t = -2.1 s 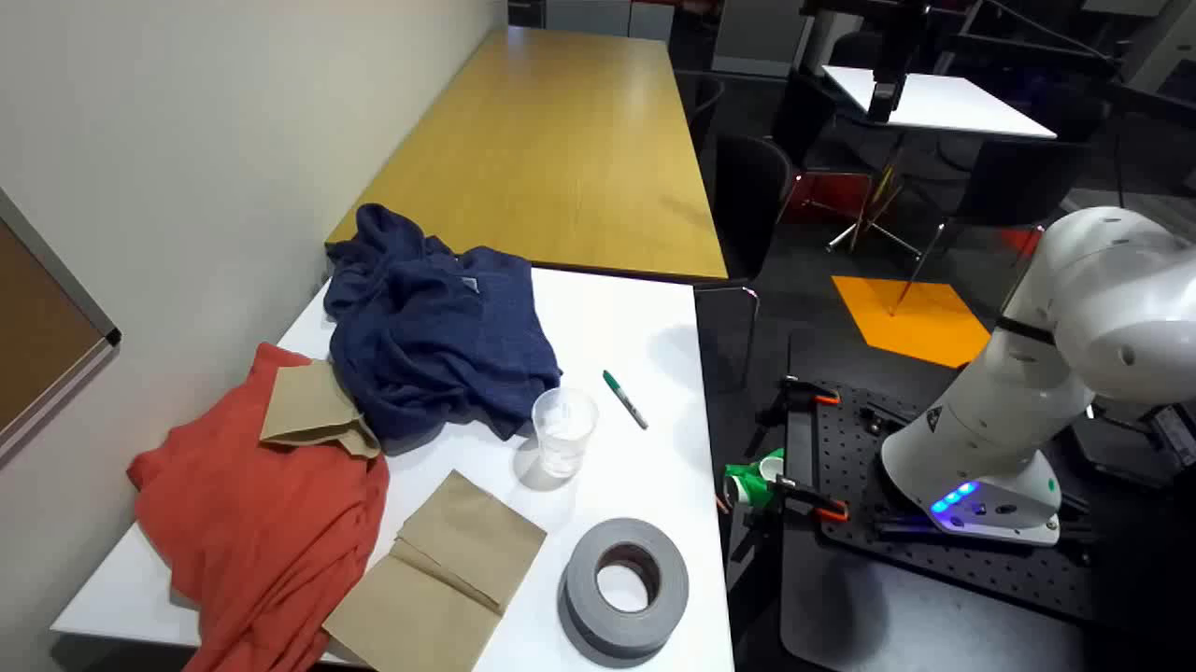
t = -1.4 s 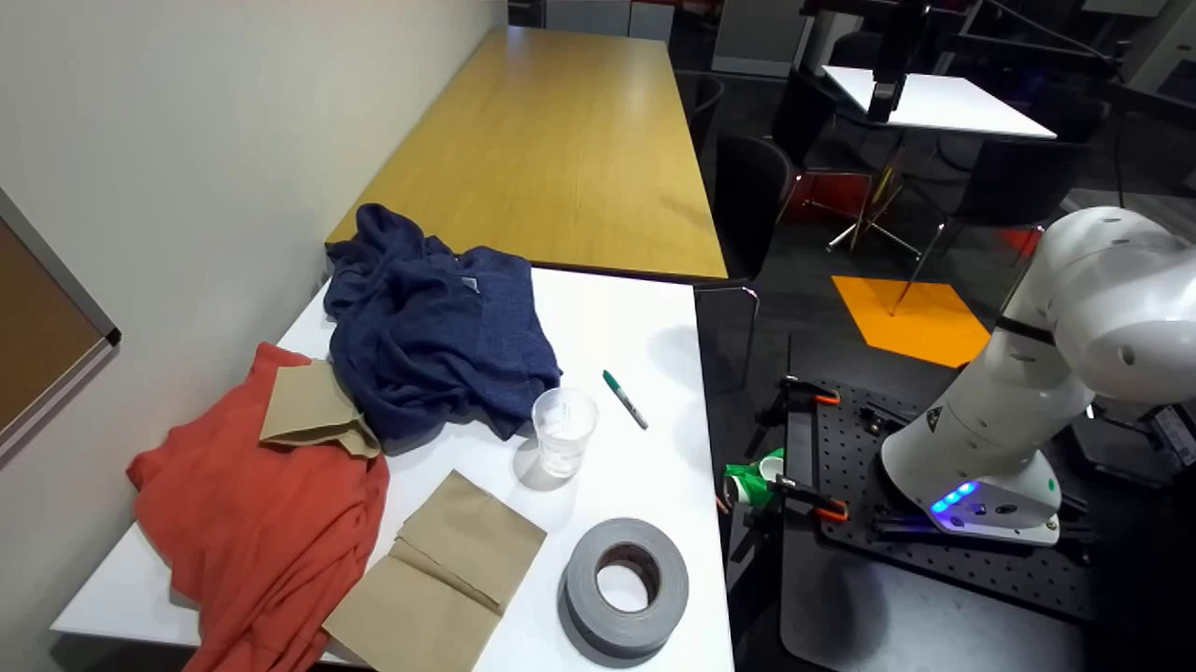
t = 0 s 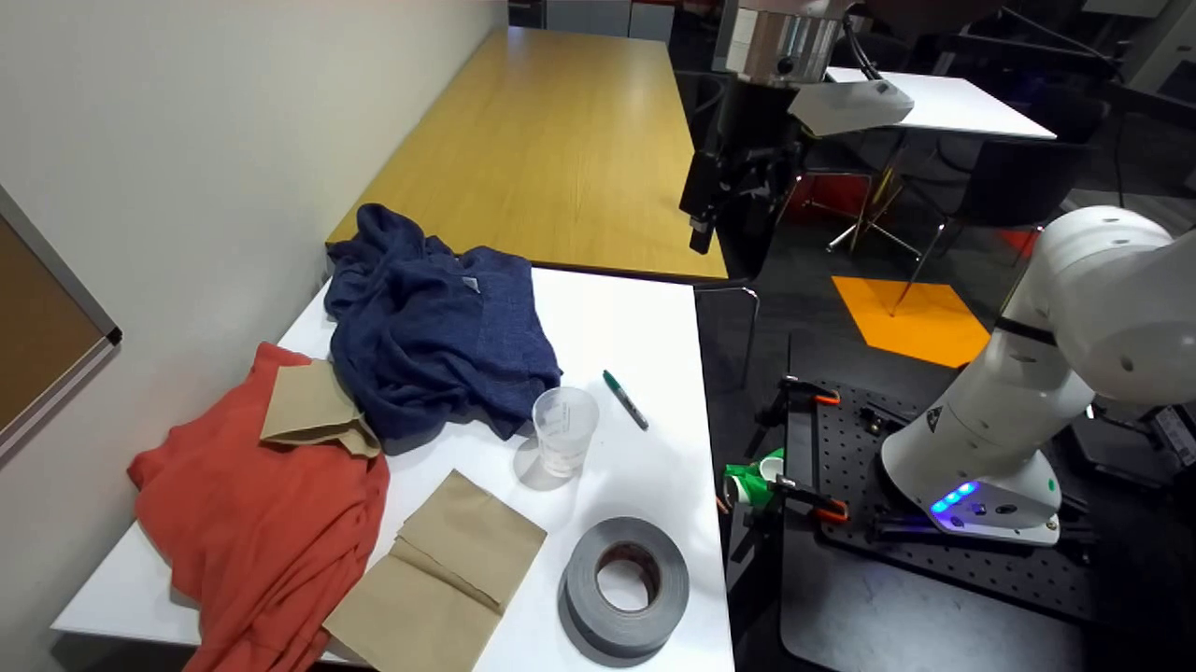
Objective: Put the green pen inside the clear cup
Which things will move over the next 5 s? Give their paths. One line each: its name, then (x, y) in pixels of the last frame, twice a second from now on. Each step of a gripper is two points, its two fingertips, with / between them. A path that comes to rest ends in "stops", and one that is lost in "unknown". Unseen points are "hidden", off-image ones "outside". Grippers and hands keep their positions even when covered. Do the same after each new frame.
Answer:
gripper: (747, 233)/(698, 249) (747, 234)/(698, 250) (737, 238)/(688, 254) (691, 280)/(643, 294) (668, 315)/(619, 330) (664, 339)/(618, 357) (646, 350)/(602, 368) (638, 353)/(596, 371) (640, 361)/(599, 379) (642, 367)/(602, 386) (633, 379)/(608, 392)

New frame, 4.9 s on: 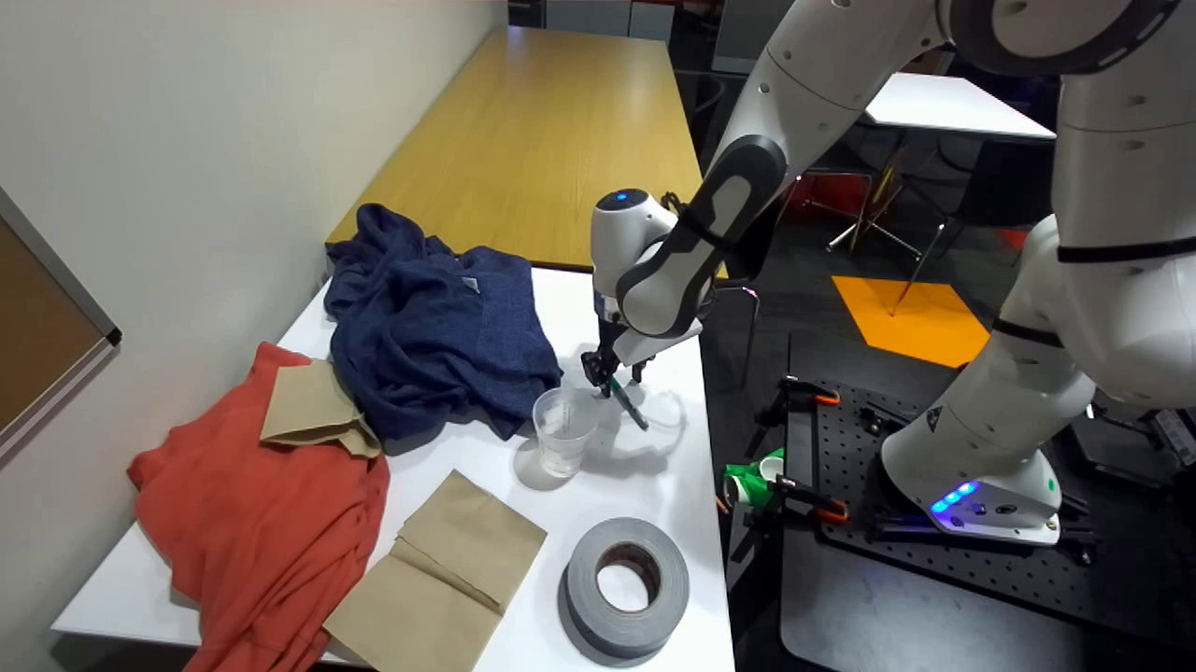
green pen: (624, 399) (625, 395) (628, 371) (654, 327) (650, 310) (652, 313) (602, 314) (567, 312) (552, 313) (540, 322) (532, 310)
gripper: (636, 378)/(607, 392) (619, 384)/(613, 387) (623, 360)/(616, 362) (641, 314)/(634, 317) (631, 296)/(626, 300) (636, 301)/(631, 304) (578, 299)/(574, 301) (545, 287)/(544, 289) (536, 299)/(535, 303) (529, 310)/(529, 314) (521, 294)/(521, 299)

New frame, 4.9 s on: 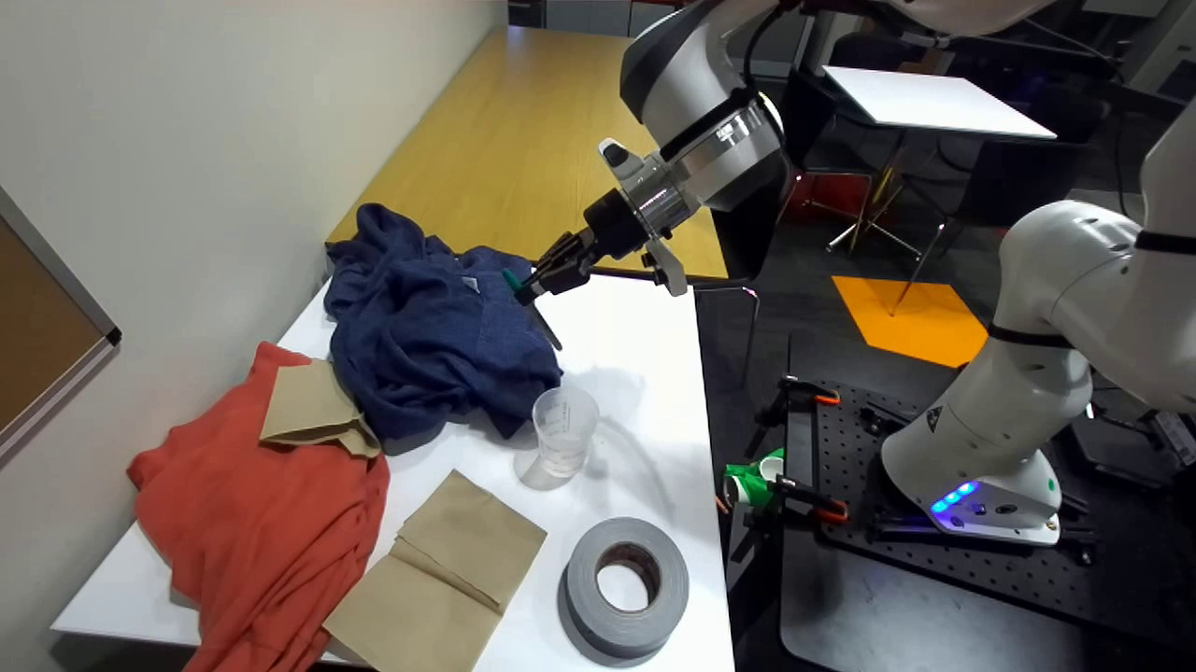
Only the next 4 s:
green pen: (533, 310) (529, 310) (540, 337) (550, 360) (552, 378) (554, 395) (556, 408) (557, 418) (559, 427)
gripper: (523, 297)/(523, 301) (521, 297)/(521, 302) (532, 325)/(533, 330) (542, 350)/(544, 356) (544, 366)/(546, 372) (548, 386)/(550, 392) (548, 396)/(551, 408) (541, 377)/(552, 414) (533, 346)/(547, 390)

